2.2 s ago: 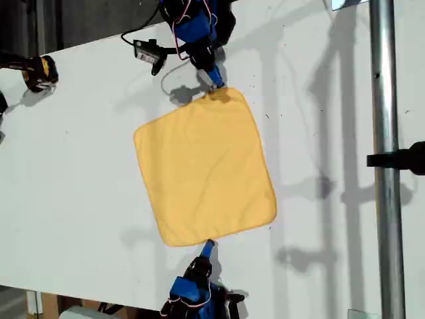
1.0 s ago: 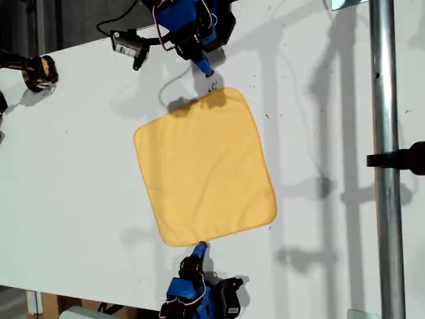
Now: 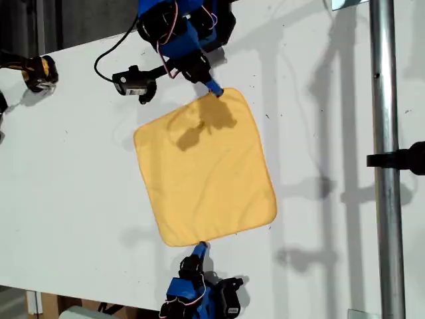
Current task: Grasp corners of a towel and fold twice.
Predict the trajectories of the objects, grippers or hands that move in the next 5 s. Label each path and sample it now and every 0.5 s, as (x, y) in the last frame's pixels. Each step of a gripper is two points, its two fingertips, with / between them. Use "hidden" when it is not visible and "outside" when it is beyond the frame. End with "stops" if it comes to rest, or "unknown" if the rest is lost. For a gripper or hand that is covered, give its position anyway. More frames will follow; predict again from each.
robot's left gripper: (204, 242)/(204, 242) (204, 242)/(204, 242) (204, 242)/(204, 242) (204, 242)/(204, 242) (204, 242)/(204, 242) (203, 242)/(203, 242) (202, 240)/(202, 240) (206, 234)/(206, 234) (229, 218)/(229, 218) (240, 206)/(240, 207) (239, 211)/(224, 224)
robot's right gripper: (207, 81)/(213, 91) (208, 81)/(224, 99) (215, 82)/(231, 97) (219, 90)/(236, 104) (217, 88)/(232, 100) (218, 93)/(219, 93) stops

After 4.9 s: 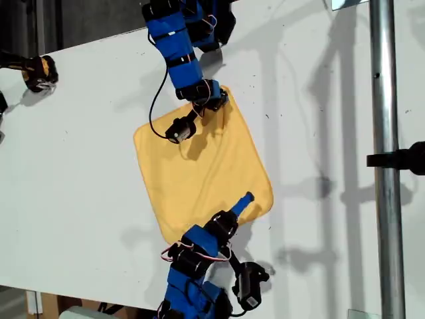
yellow towel: (201, 166) (201, 166) (201, 166) (200, 167) (202, 167) (212, 167) (213, 169) (203, 171) (188, 174) (172, 177) (167, 178)
robot's left gripper: (240, 210)/(226, 223) (244, 206)/(231, 222) (259, 208)/(249, 224) (264, 208)/(258, 220) (262, 209)/(262, 209) (267, 215)/(267, 215) (277, 224)/(277, 224) (234, 228)/(234, 228) (190, 233)/(190, 234) (155, 234)/(155, 234) (153, 235)/(153, 236)
robot's right gripper: (219, 94)/(219, 94) (219, 94)/(219, 94) (219, 94)/(219, 94) (219, 94)/(219, 94) (219, 94)/(219, 94) (227, 92)/(227, 92) (241, 88)/(241, 88) (200, 104)/(201, 104) (156, 120)/(156, 121) (121, 132)/(121, 132) (118, 129)/(118, 129)

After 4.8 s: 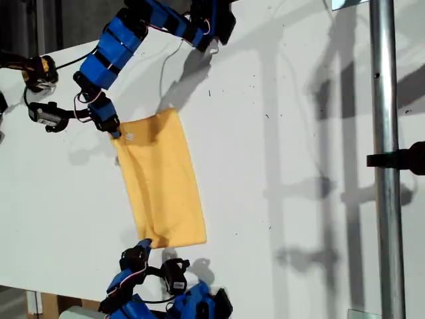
yellow towel: (162, 179) (175, 177) (177, 177) (178, 177) (181, 179) (180, 179) (180, 179) (180, 179) (181, 179) (181, 168) (181, 155)
robot's left gripper: (146, 236)/(146, 236) (172, 231)/(172, 231) (193, 229)/(193, 229) (198, 230)/(198, 232) (201, 242)/(203, 259) (198, 247)/(201, 256) (208, 242)/(208, 247) (214, 244)/(214, 245) stops
robot's right gripper: (110, 132)/(110, 132) (145, 124)/(145, 124) (162, 116)/(163, 117) (172, 112)/(172, 112) (172, 99)/(181, 119) (164, 86)/(168, 108) (169, 77)/(168, 97) (162, 96)/(161, 115) (166, 118)/(168, 138) (170, 132)/(172, 139) (170, 100)/(170, 100)

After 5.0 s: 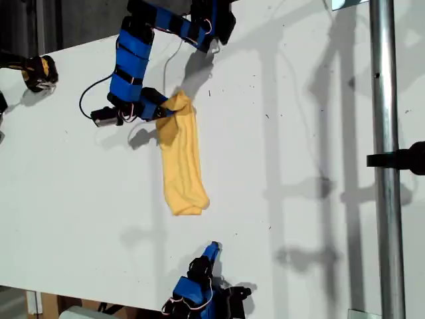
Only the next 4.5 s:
yellow towel: (181, 155) (183, 134) (184, 141) (184, 152) (185, 155) stops
robot's right gripper: (170, 100)/(170, 100) (169, 78)/(169, 79) (169, 137)/(169, 138) (179, 156)/(179, 157) (172, 170)/(177, 184) (141, 120)/(141, 120) (183, 82)/(183, 82) (191, 79)/(190, 80) stops

